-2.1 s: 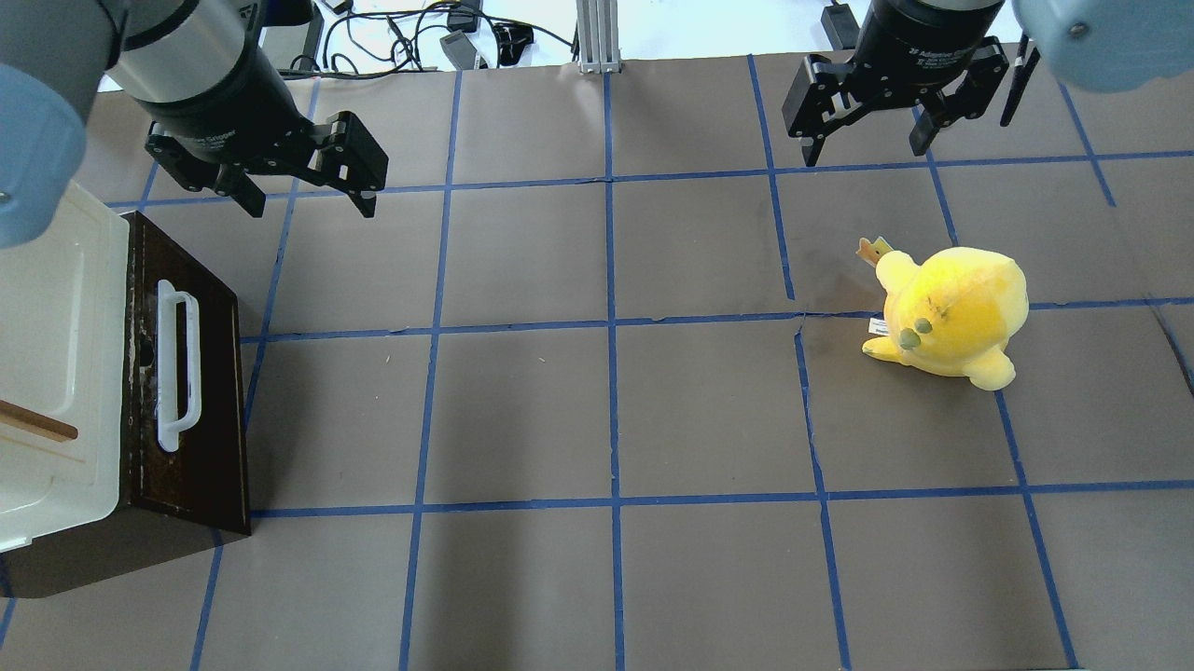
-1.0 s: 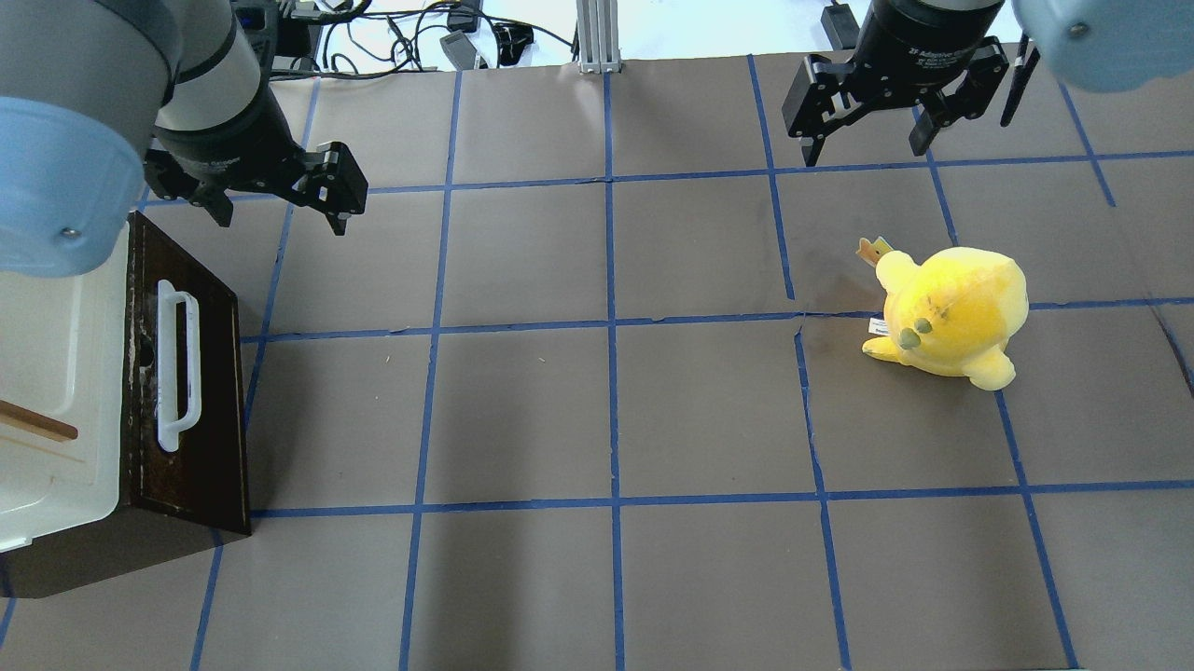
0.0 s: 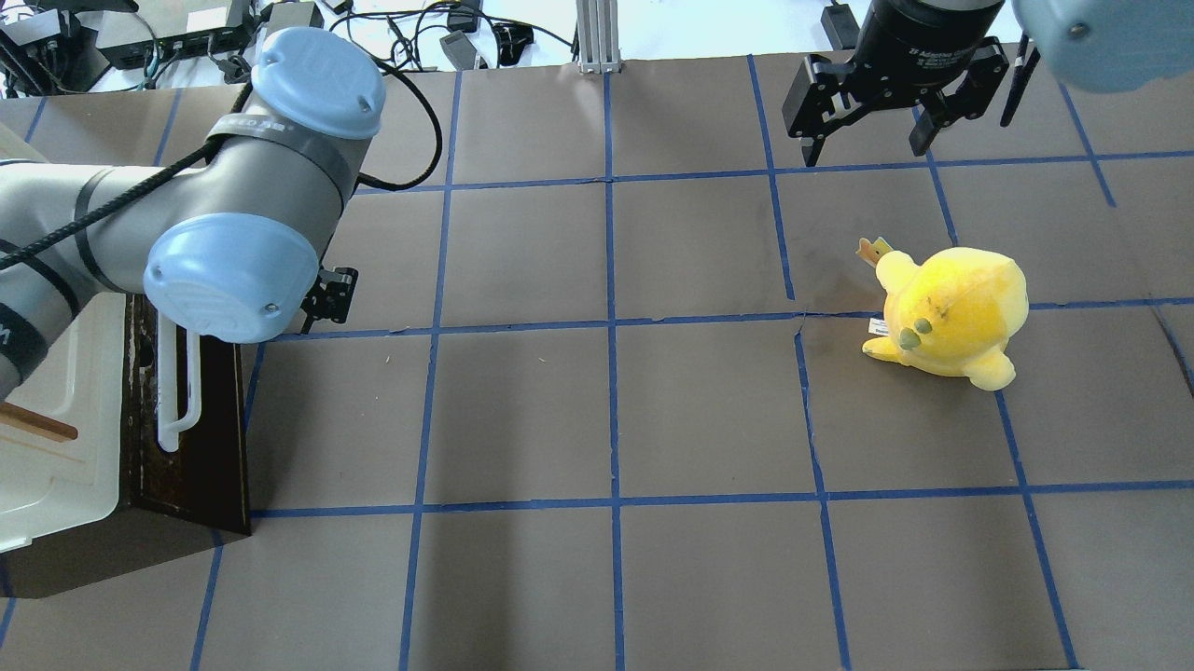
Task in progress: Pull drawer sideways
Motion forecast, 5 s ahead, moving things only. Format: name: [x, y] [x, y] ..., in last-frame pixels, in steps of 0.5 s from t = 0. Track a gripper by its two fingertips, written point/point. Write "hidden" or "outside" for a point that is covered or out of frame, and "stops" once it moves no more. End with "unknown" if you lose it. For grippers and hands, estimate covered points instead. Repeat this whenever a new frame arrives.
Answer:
robot's left gripper: [210, 300]/[304, 325] [167, 292]/[249, 335] [166, 280]/[234, 331] [174, 285]/[230, 336] [164, 294]/[220, 347] [159, 284]/[210, 339] [157, 285]/[204, 337] [160, 298]/[204, 345] [160, 306]/[204, 353] [161, 310]/[204, 355] [165, 320]/[199, 355]

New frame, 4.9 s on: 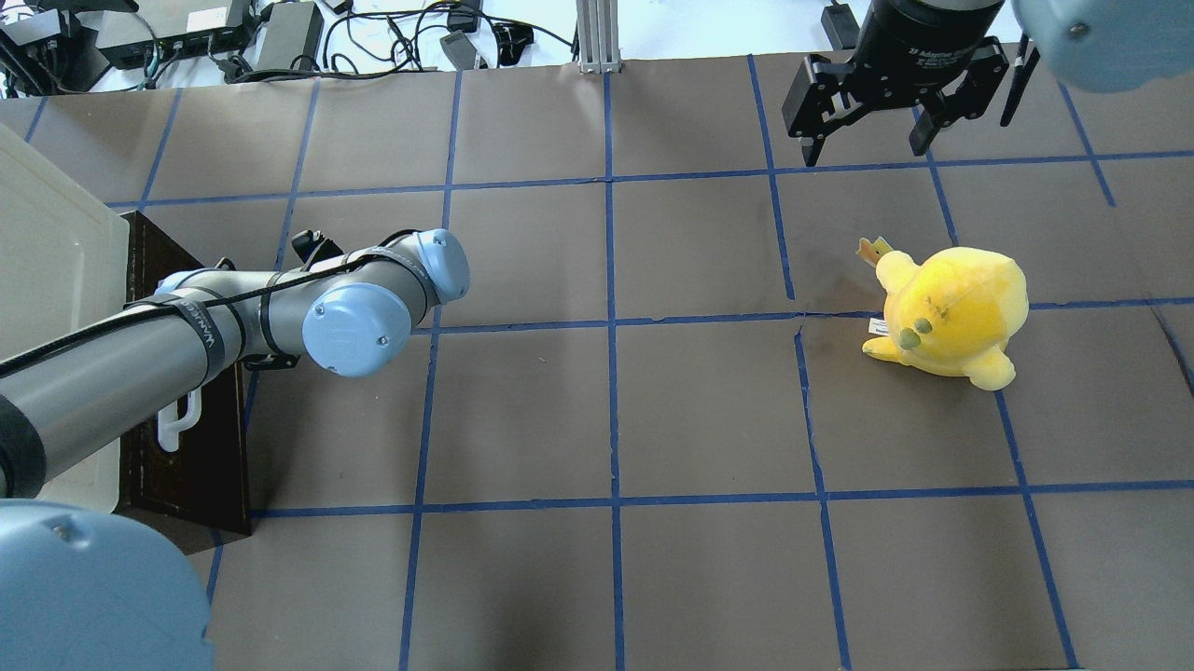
dark wooden drawer with white handle: [108, 369] [108, 369] [108, 369] [108, 369] [108, 369] [108, 369] [123, 368] [144, 366] [165, 364] [186, 359] [193, 359]
robot's left gripper: [164, 318]/[202, 356] [166, 325]/[195, 354] [166, 330]/[192, 356] [167, 329]/[190, 352] [169, 332]/[189, 352] [170, 334]/[187, 350] [174, 330]/[190, 346] [200, 319]/[216, 335] [238, 318]/[253, 334] [265, 307]/[280, 323] [268, 305]/[283, 322]

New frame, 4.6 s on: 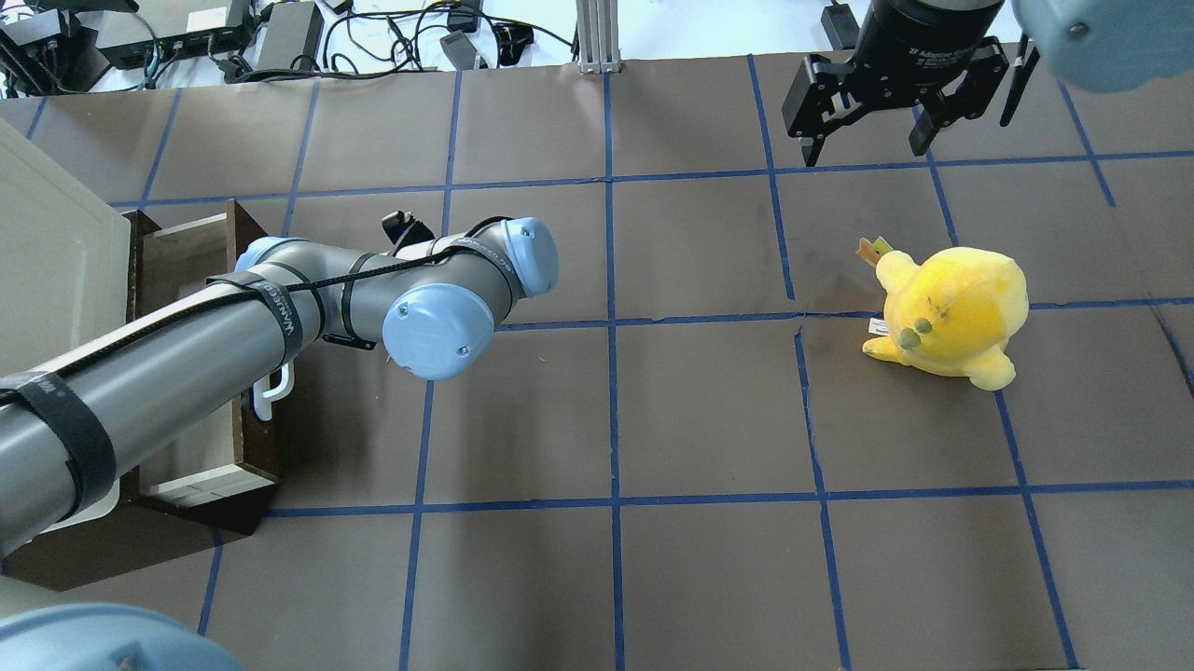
robot's left gripper: [266, 306]/[281, 322] [269, 305]/[283, 322] [267, 294]/[298, 330] [273, 274]/[324, 325] [324, 239]/[400, 276] [306, 201]/[404, 217] [245, 191]/[351, 190] [242, 192]/[348, 188] [219, 200]/[326, 208] [201, 203]/[307, 209] [208, 204]/[313, 210]

